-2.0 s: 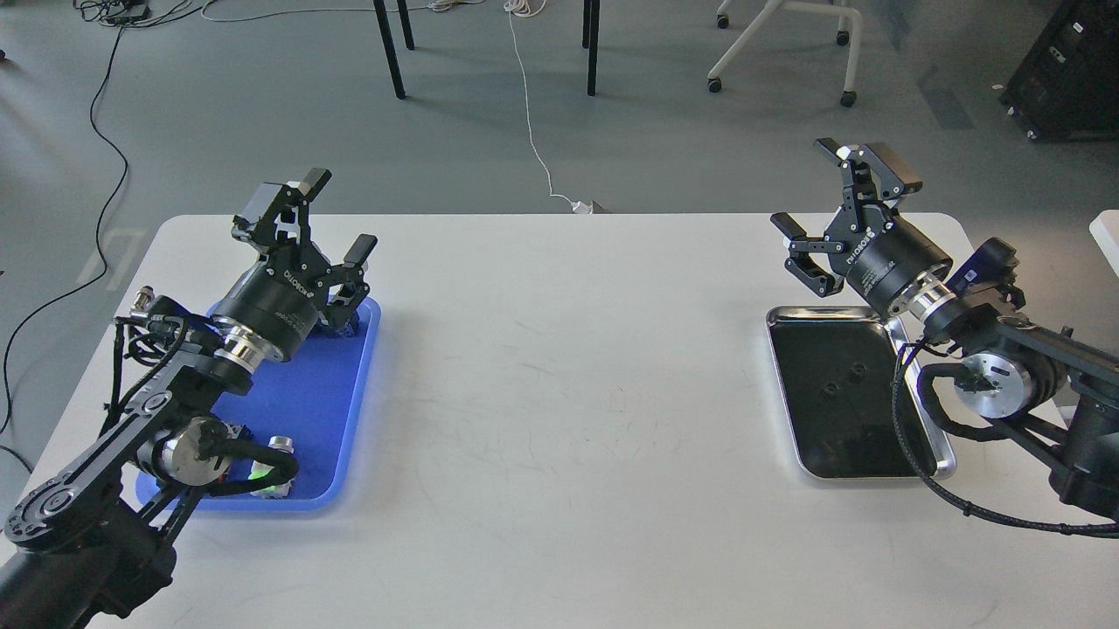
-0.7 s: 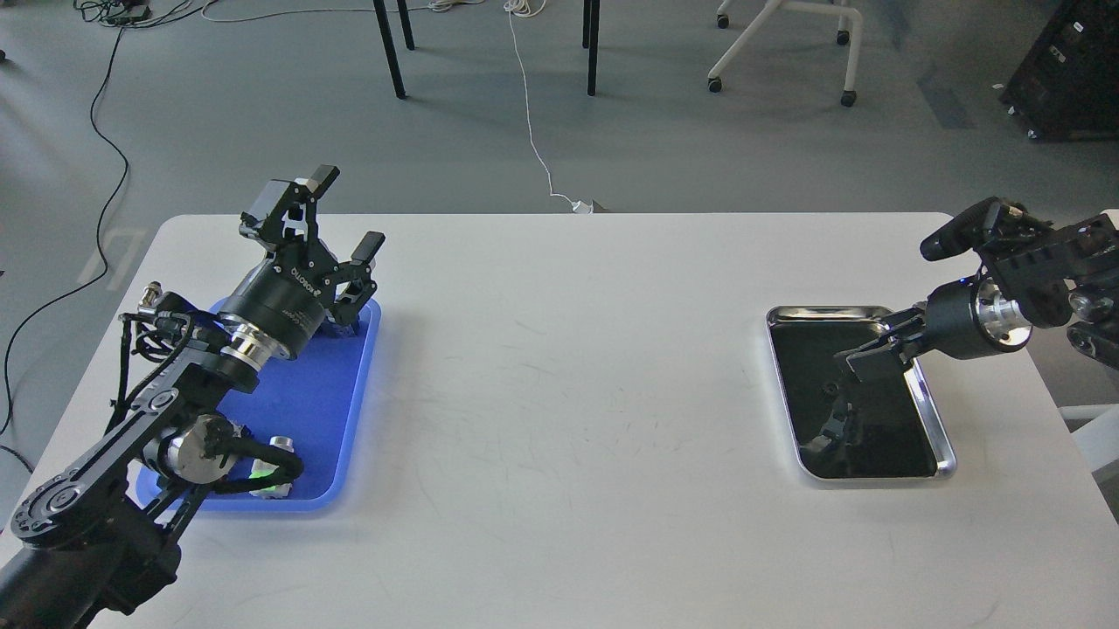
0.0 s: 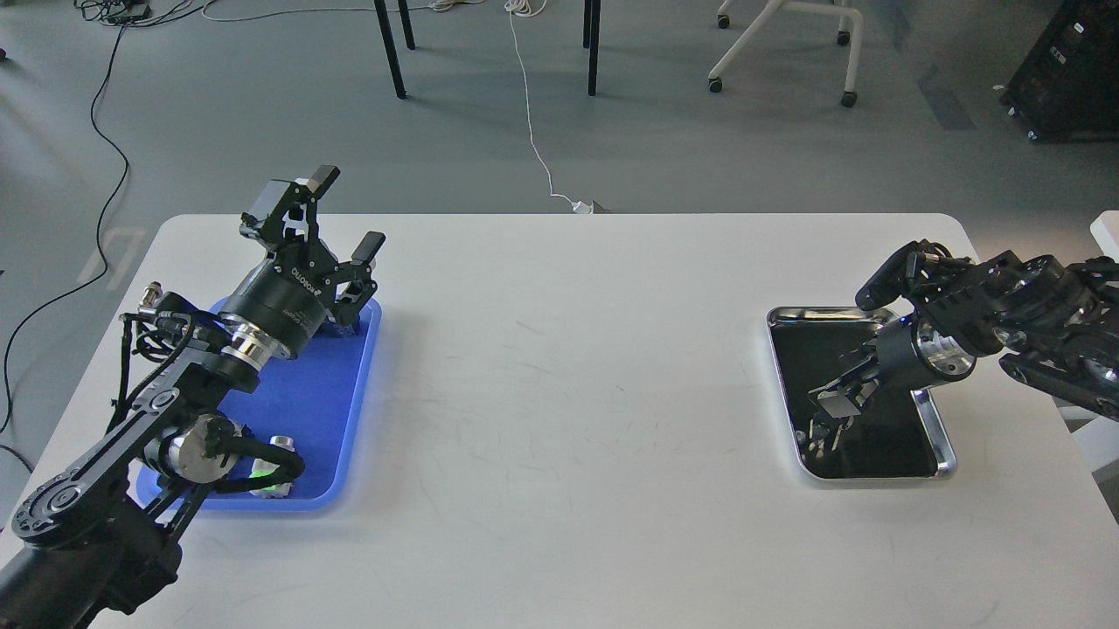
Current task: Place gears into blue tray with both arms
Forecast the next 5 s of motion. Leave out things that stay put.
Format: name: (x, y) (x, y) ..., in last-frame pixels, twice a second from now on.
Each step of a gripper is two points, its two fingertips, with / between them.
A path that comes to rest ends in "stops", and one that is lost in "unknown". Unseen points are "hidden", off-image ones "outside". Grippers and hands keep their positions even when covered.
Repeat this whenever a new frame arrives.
small black gear: (831, 388) (831, 388) (831, 388) (819, 388) (749, 335) (631, 363) (567, 405) hidden hidden (559, 418) (559, 418)
robot's left gripper: (329, 172)/(375, 232) (329, 170)/(375, 231) (328, 170)/(375, 231) (328, 168)/(375, 229) (329, 167)/(376, 228) (320, 154)/(369, 217) (319, 154)/(369, 216) (319, 154)/(367, 216) (317, 155)/(366, 217) (312, 141)/(361, 203) (537, 249)/(518, 269)
robot's right gripper: (817, 399)/(845, 368) (812, 406)/(837, 378) (816, 403)/(836, 380) (820, 399)/(827, 391) (774, 325)/(782, 318) (618, 375)/(624, 366) (561, 411)/(567, 401) (557, 424)/(570, 408) (543, 427)/(576, 390) (562, 264)/(602, 284) (788, 150)/(744, 214)

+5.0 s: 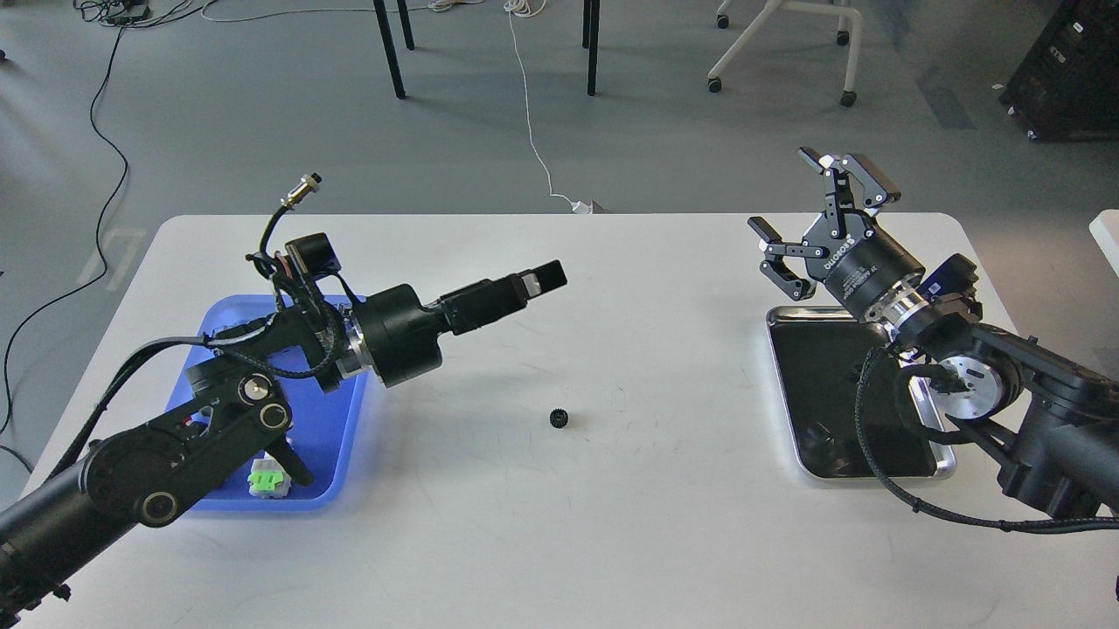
small black gear: (559, 418) (559, 418) (559, 418) (559, 418) (559, 418) (569, 404) (436, 360) (286, 380) (256, 389) stops
robot's left gripper: (561, 272)/(535, 281) (592, 405)/(562, 348) (580, 435)/(556, 387) (568, 437)/(553, 408) (560, 427)/(557, 421) (571, 413)/(568, 407) (459, 357)/(456, 351) (287, 385)/(282, 377) (258, 392)/(247, 380) (266, 399)/(230, 359) (405, 218)/(375, 234)
robot's right gripper: (803, 154)/(756, 217) (863, 199)/(808, 254) (865, 200)/(810, 256) (869, 199)/(814, 255) (869, 199)/(814, 255) (871, 199)/(815, 255) (868, 198)/(814, 254) (865, 199)/(810, 254) (865, 199)/(810, 255) (867, 198)/(812, 255) (865, 179)/(826, 242)

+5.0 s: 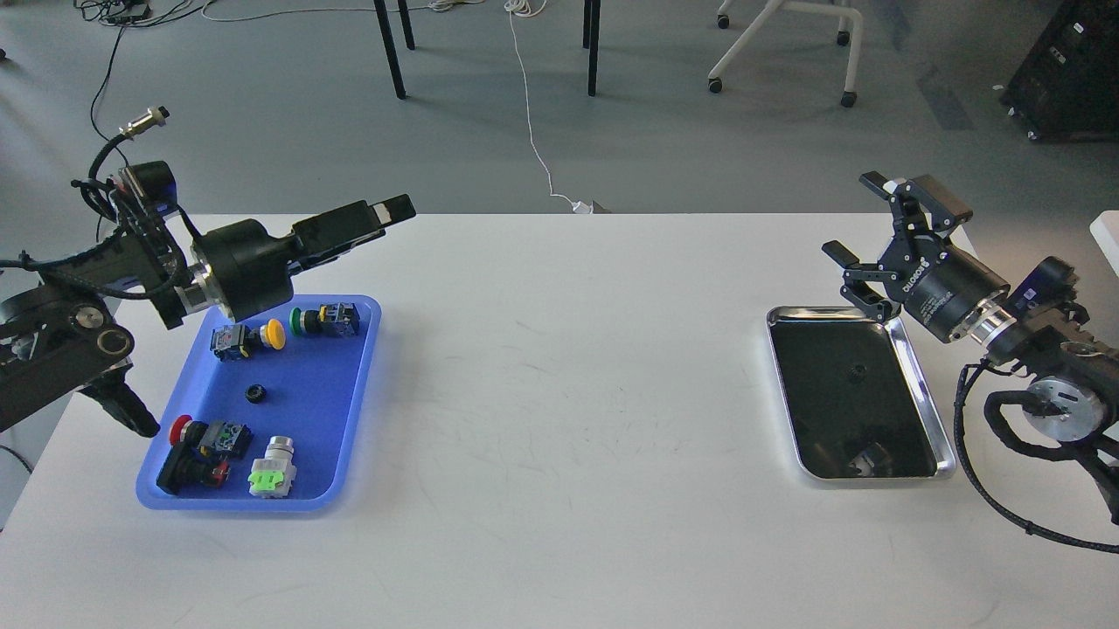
small black gear: (858, 370) (858, 370) (858, 370) hidden hidden hidden hidden (841, 375) (830, 361) (769, 318) (615, 359)
robot's left gripper: (405, 211)/(377, 230) (370, 132)/(396, 190) (355, 127)/(387, 191) (357, 129)/(388, 193) (358, 129)/(389, 193) (354, 127)/(385, 192) (353, 128)/(385, 192) (352, 127)/(384, 191) (352, 125)/(384, 190) stops
robot's right gripper: (864, 178)/(827, 242) (824, 261)/(870, 274) (854, 353)/(903, 319) (837, 368)/(877, 332) (835, 381)/(868, 353) (837, 385)/(868, 358) (831, 384)/(851, 369) (836, 380)/(845, 373) (833, 367)/(841, 361) (771, 311)/(779, 305) (608, 365)/(615, 358)

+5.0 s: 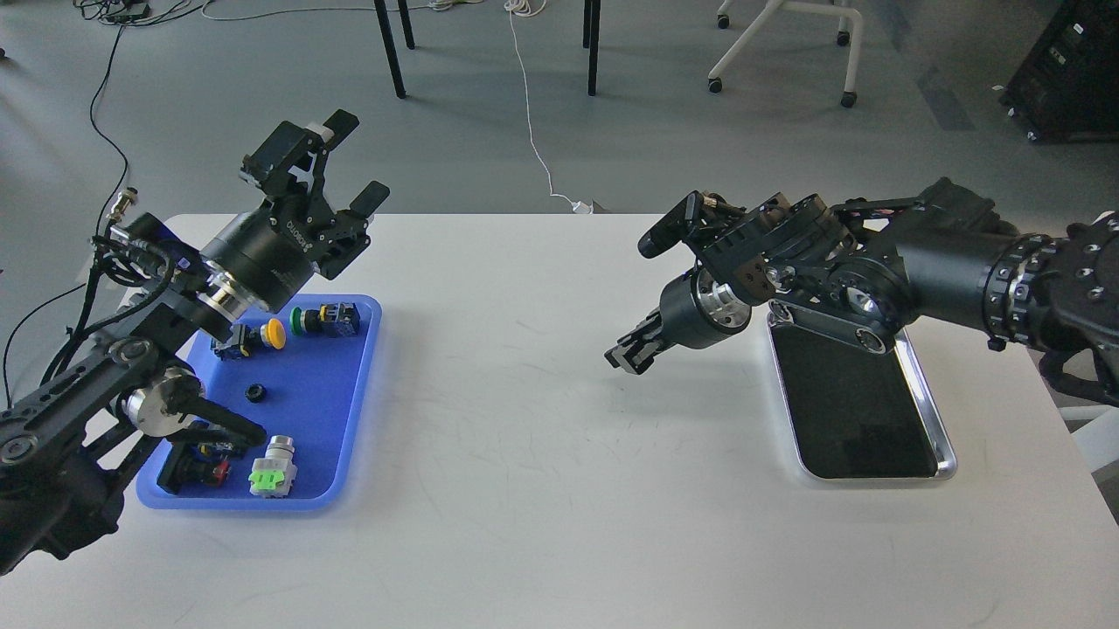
small black gear: (615, 358) (594, 386) (582, 408) (581, 413) (581, 417) (581, 419) (581, 419) (581, 419) hidden (581, 419) (581, 419)
robot's left gripper: (346, 119)/(379, 184) (345, 119)/(378, 184) (345, 119)/(378, 184) (343, 119)/(376, 184) (342, 118)/(376, 184) (345, 114)/(380, 180) (403, 139)/(422, 198) (600, 351)/(562, 319) (634, 425)/(610, 363) (608, 428)/(590, 381) (598, 441)/(582, 400)
robot's right gripper: (612, 362)/(619, 355) (595, 386)/(602, 378) (584, 411)/(591, 404) (576, 422)/(593, 405) (549, 416)/(588, 382) (558, 243)/(596, 272) (790, 143)/(746, 209) (907, 203)/(850, 261) (930, 198)/(870, 256) stops

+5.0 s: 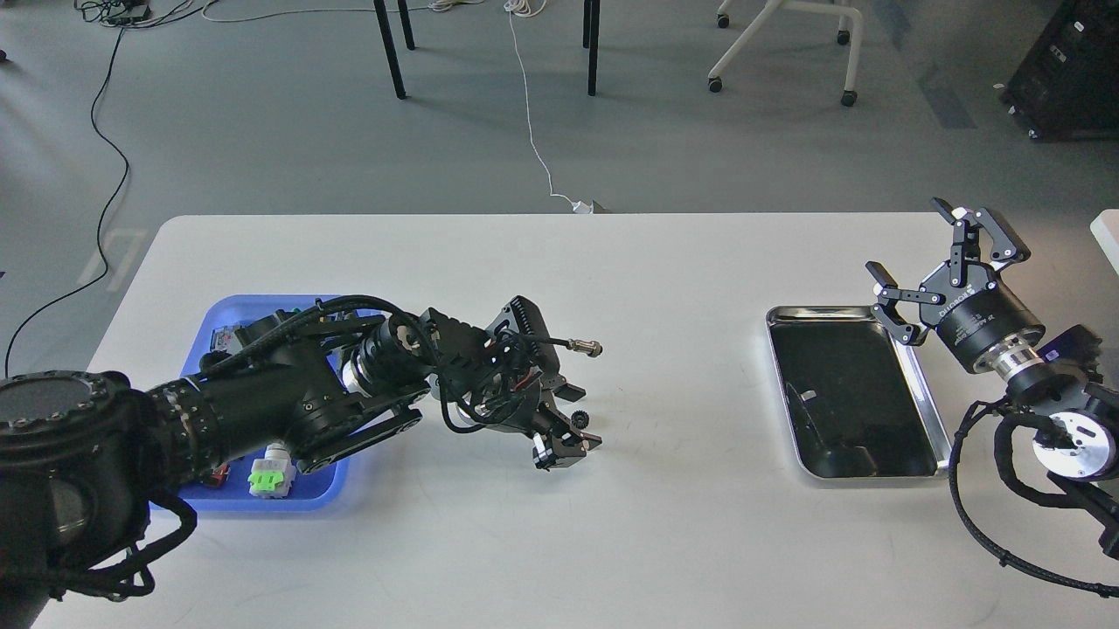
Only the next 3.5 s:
small black gear: (581, 419) (581, 419) (527, 362) (350, 353) (305, 383) (302, 390) stops
robot's left gripper: (596, 442)/(581, 402) (585, 427)/(581, 418) (568, 379)/(564, 370) (365, 352)/(360, 342) (309, 382)/(303, 372) (318, 403)/(291, 367) (357, 300)/(312, 264) (350, 138)/(359, 191)
robot's right gripper: (933, 203)/(874, 260) (936, 203)/(876, 260) (936, 202)/(876, 260) (926, 204)/(867, 262) (922, 206)/(864, 264) (925, 206)/(866, 263) (927, 199)/(868, 257) (891, 204)/(837, 263)

